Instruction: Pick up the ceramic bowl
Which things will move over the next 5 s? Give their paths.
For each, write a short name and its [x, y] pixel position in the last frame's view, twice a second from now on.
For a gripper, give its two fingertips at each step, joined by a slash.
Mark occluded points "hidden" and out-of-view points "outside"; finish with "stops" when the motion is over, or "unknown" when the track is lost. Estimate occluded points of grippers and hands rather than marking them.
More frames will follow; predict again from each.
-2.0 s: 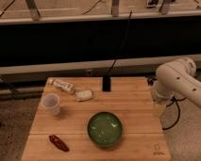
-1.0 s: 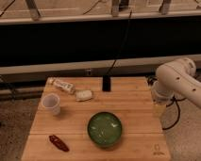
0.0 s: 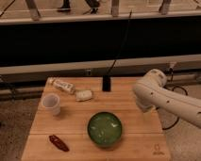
robot's right gripper: [146, 121]/[134, 100] [144, 122]/[129, 103] [143, 122]/[126, 105] [142, 122]/[124, 106] [141, 121]/[122, 107] [140, 121]/[121, 108] [139, 121]/[119, 109] [138, 121]/[117, 110] [137, 121]/[116, 112] [136, 121]/[114, 114] [135, 122]/[113, 116]

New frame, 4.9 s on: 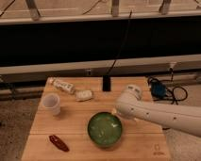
robot's right gripper: [135, 122]/[113, 116] [134, 123]/[112, 119] [133, 125]/[111, 121] [132, 125]/[111, 124] [132, 126]/[110, 125] [132, 127]/[110, 126] [132, 127]/[110, 127] [132, 128]/[111, 128] [132, 128]/[111, 128] [132, 129]/[111, 129] [127, 129]/[116, 129]

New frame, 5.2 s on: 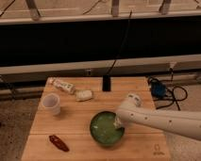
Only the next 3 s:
green ceramic bowl: [107, 129] [108, 128] [108, 126] [107, 124] [108, 122] [108, 119] [109, 117]
robot's right gripper: [125, 129]/[118, 129] [122, 128]/[121, 128] [122, 127]/[121, 127] [122, 124]/[121, 124] [123, 120]/[122, 120] [124, 116]/[122, 116] [124, 115]/[122, 115]

